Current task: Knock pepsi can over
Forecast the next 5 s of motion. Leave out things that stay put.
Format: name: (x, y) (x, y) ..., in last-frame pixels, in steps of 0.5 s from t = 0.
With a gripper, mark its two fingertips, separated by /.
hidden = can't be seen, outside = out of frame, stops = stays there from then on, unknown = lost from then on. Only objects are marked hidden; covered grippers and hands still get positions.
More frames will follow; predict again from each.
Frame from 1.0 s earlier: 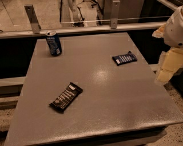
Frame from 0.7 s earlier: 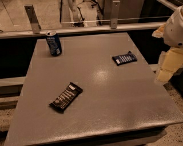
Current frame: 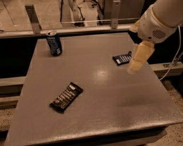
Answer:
blue Pepsi can: (54, 44) (54, 44) (54, 44) (54, 44) (54, 44) (54, 44) (54, 44) (53, 44) (52, 44) (63, 39) (77, 32)
robot gripper with yellow fingers: (131, 72)/(131, 63) (119, 67)/(119, 59) (106, 63)/(107, 55) (88, 59)/(89, 51) (73, 54)/(74, 48) (61, 53)/(63, 46) (51, 51)/(54, 44) (45, 49)/(48, 42) (44, 45)/(46, 41) (55, 41)/(57, 36) (69, 34)/(71, 30)

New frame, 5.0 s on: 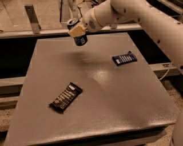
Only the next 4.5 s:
blue Pepsi can: (77, 32) (80, 35) (76, 44) (71, 50) (67, 55) (57, 60) (38, 63) (37, 63) (39, 64) (38, 62)
robot gripper with yellow fingers: (69, 34)/(71, 30) (73, 39)/(75, 34) (71, 50)/(72, 44) (67, 57)/(68, 50) (64, 63)/(64, 56) (62, 69)/(62, 60) (63, 74)/(61, 62) (67, 73)/(66, 61) (74, 70)/(73, 59) (81, 63)/(82, 54)

